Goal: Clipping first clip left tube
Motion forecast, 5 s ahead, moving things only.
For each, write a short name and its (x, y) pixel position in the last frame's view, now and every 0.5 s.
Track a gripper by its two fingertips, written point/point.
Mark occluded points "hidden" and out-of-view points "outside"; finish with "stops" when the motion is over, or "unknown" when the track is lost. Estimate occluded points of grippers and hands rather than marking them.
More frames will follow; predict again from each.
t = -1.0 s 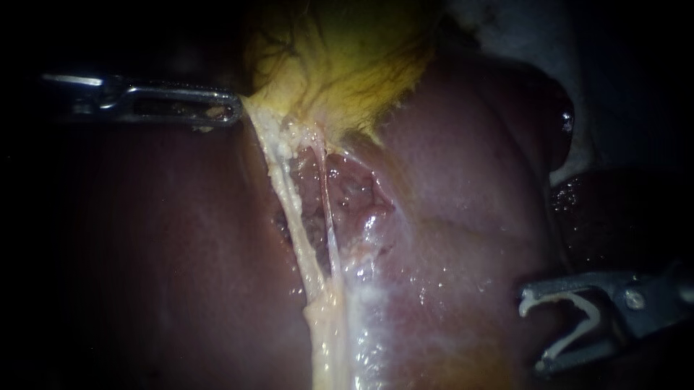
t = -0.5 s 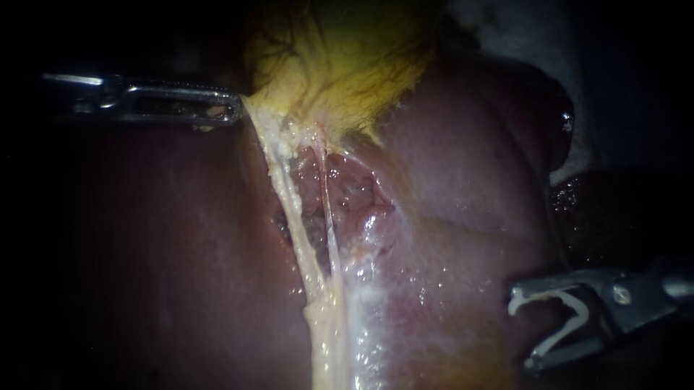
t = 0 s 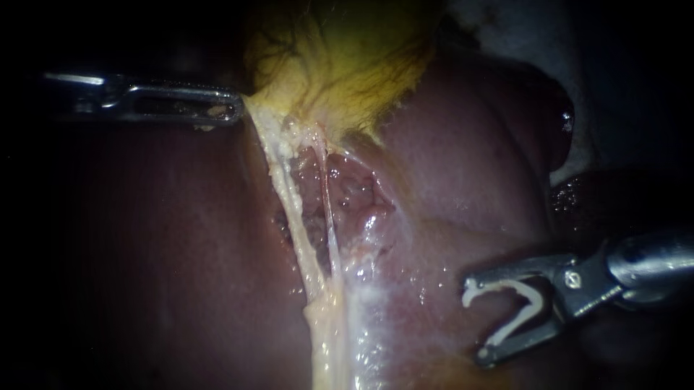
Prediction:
white surgical clip: (507, 311) (460, 289) (415, 275) (377, 261) (364, 257) (351, 253) (333, 255) (319, 269) (312, 278) (305, 285) (301, 289)
right gripper: (467, 283)/(483, 361) (421, 262)/(436, 338) (376, 252)/(394, 324) (342, 243)/(356, 309) (331, 241)/(343, 302) (320, 239)/(330, 296) (306, 242)/(313, 297) (290, 259)/(305, 312) (280, 273)/(296, 317) (272, 285)/(286, 320) (267, 292)/(280, 322)

